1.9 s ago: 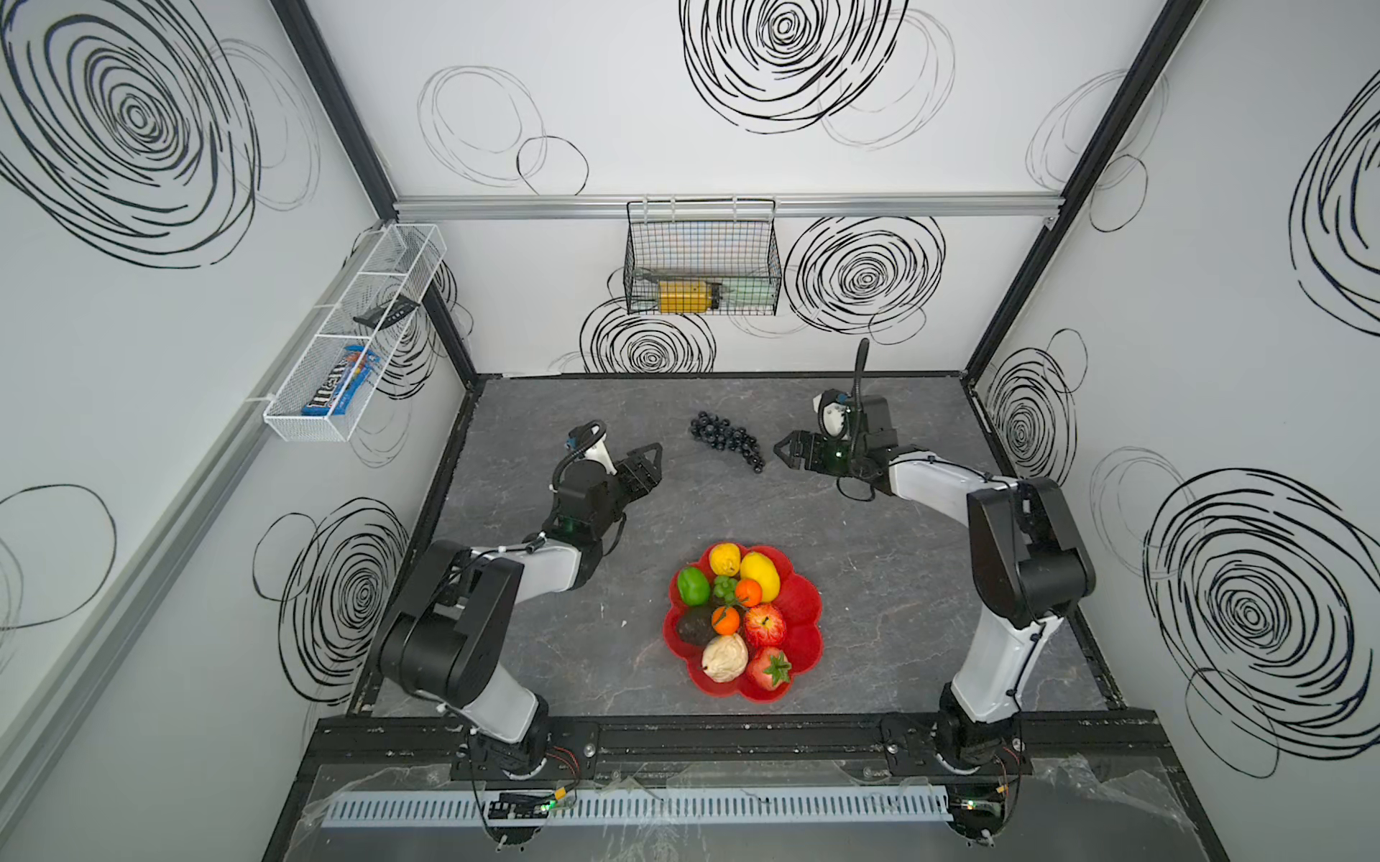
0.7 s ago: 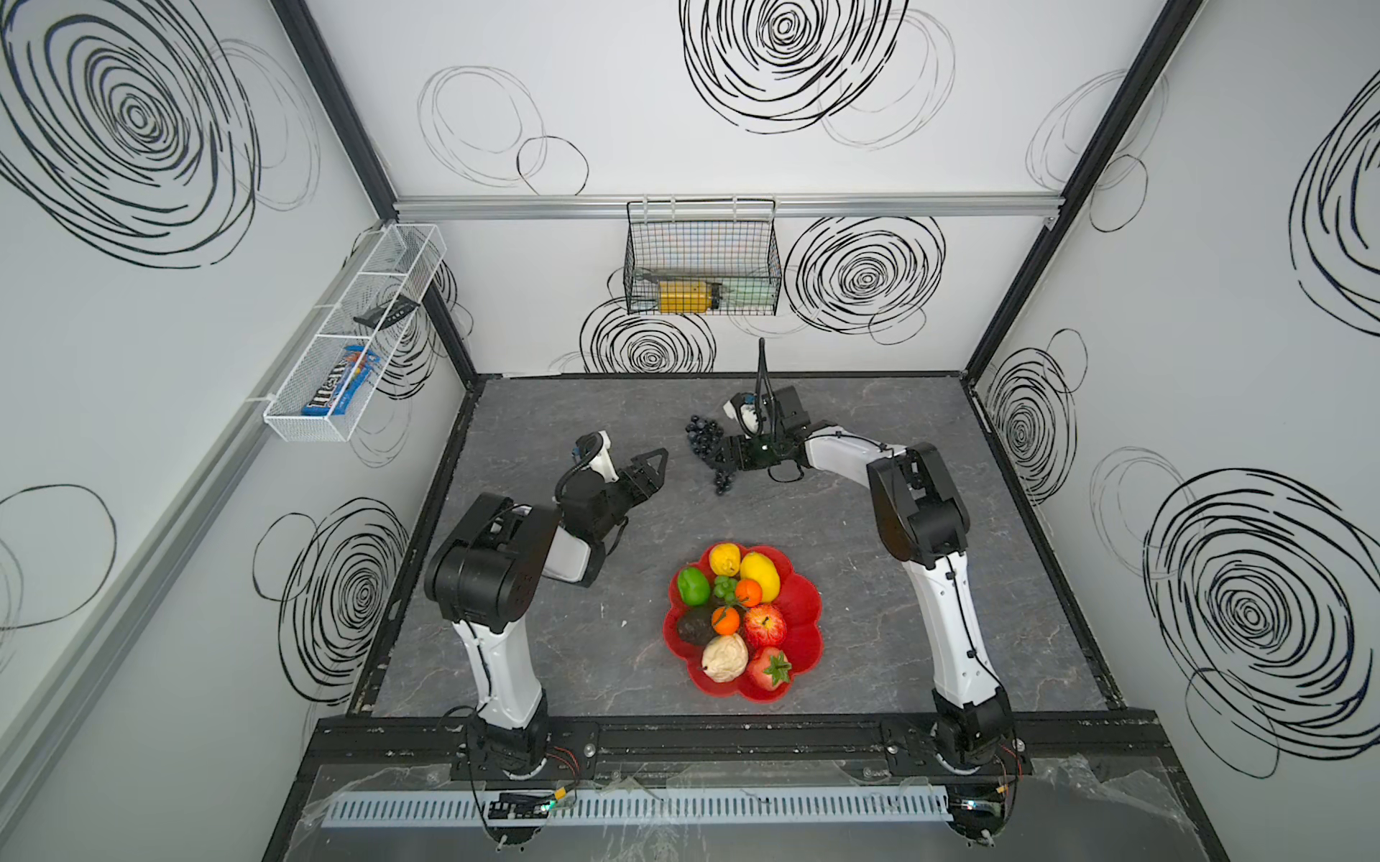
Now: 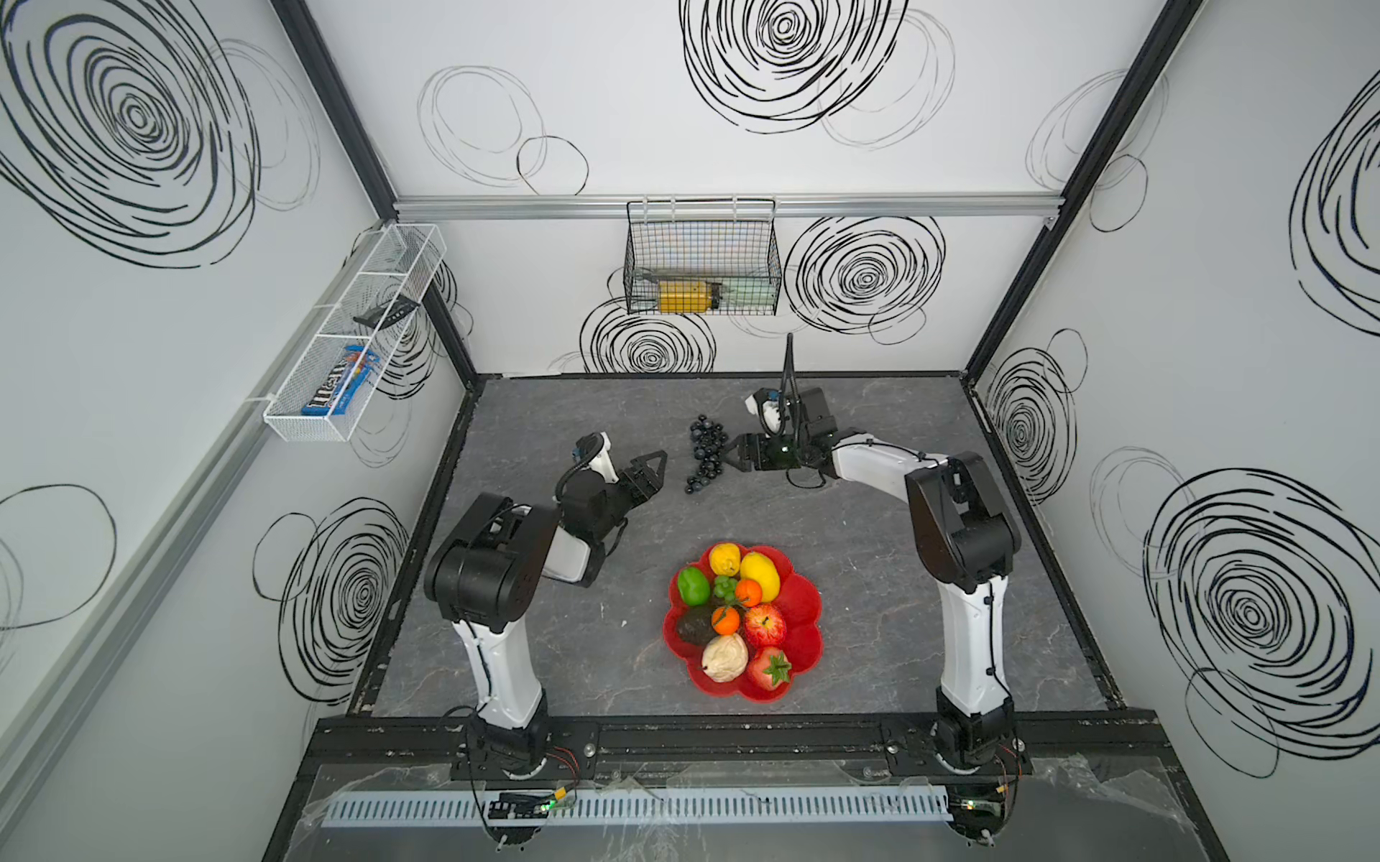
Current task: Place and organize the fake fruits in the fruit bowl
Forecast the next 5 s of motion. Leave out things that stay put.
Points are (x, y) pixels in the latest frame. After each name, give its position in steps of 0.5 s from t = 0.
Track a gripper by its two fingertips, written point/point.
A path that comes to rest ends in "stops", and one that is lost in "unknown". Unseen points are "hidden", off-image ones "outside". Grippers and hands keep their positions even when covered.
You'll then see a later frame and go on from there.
dark grape bunch: (707, 450) (707, 450) (707, 451) (707, 454) (719, 464) (729, 481) (729, 481) (729, 481) (739, 468) (755, 468) (770, 494)
right gripper: (722, 450)/(727, 459) (721, 427)/(723, 437) (703, 428)/(706, 442) (689, 441)/(700, 456) (703, 449)/(716, 464) (730, 452)/(740, 467) (713, 459)/(727, 477) (707, 461)/(727, 480) (719, 450)/(737, 468) (739, 456)/(754, 473) (754, 489)/(770, 506)

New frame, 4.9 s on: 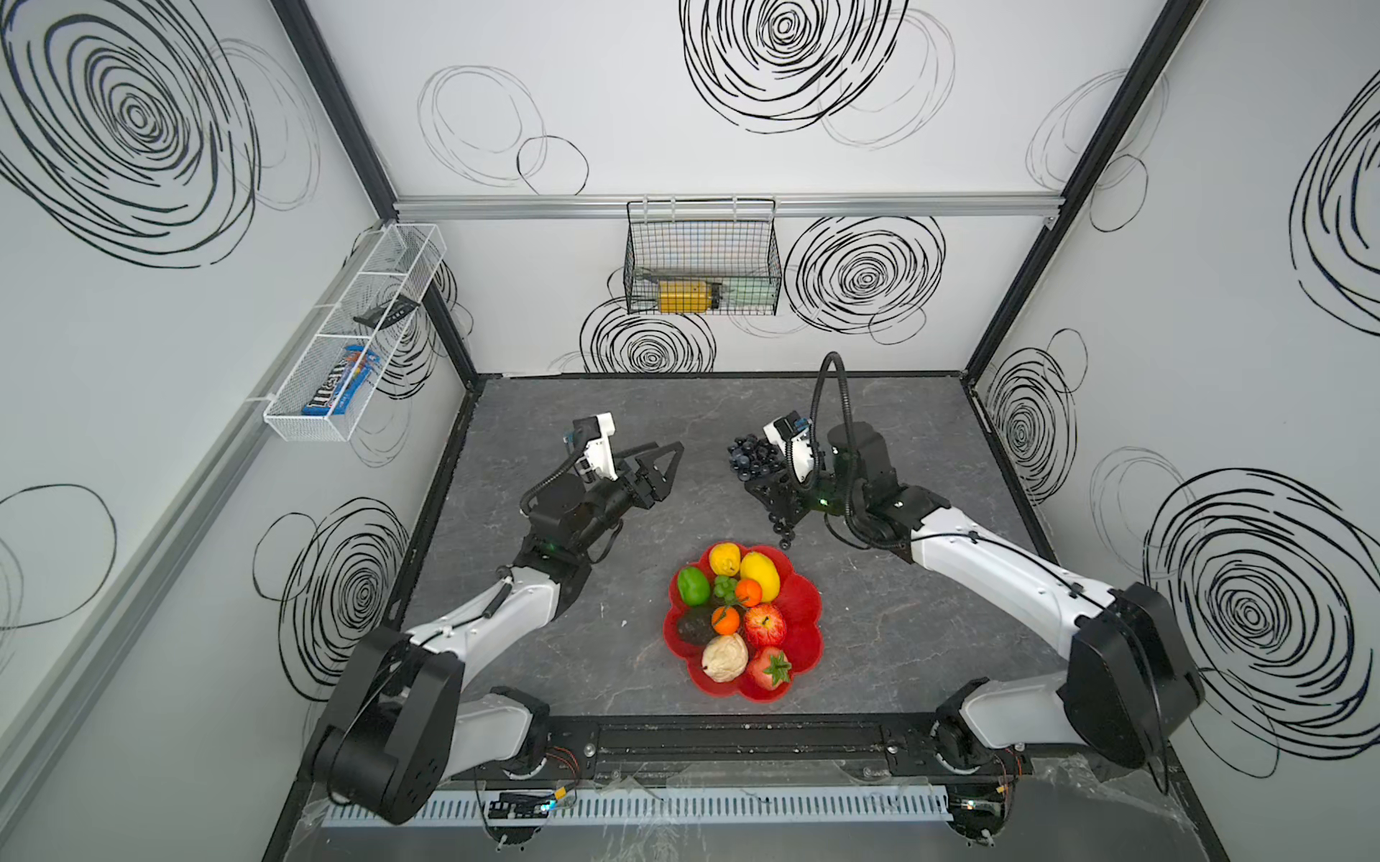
dark grape bunch: (765, 481) (789, 549) (802, 600) (801, 620) stops
left gripper: (658, 444)/(681, 446) (629, 495)/(663, 501) (610, 513)/(648, 518) (607, 517)/(646, 521) (608, 517)/(647, 522) (605, 517)/(645, 520) (591, 512)/(633, 510) (556, 493)/(595, 479) (500, 504)/(566, 484) (514, 501)/(572, 490) (519, 498)/(576, 490)
right gripper: (750, 476)/(765, 493) (771, 539)/(786, 558) (783, 586)/(796, 604) (782, 603)/(793, 621) (779, 604)/(790, 623) (783, 587)/(790, 614) (810, 541)/(811, 572) (889, 461)/(884, 493) (890, 476)/(883, 507) (884, 492)/(879, 525) (882, 493)/(878, 528)

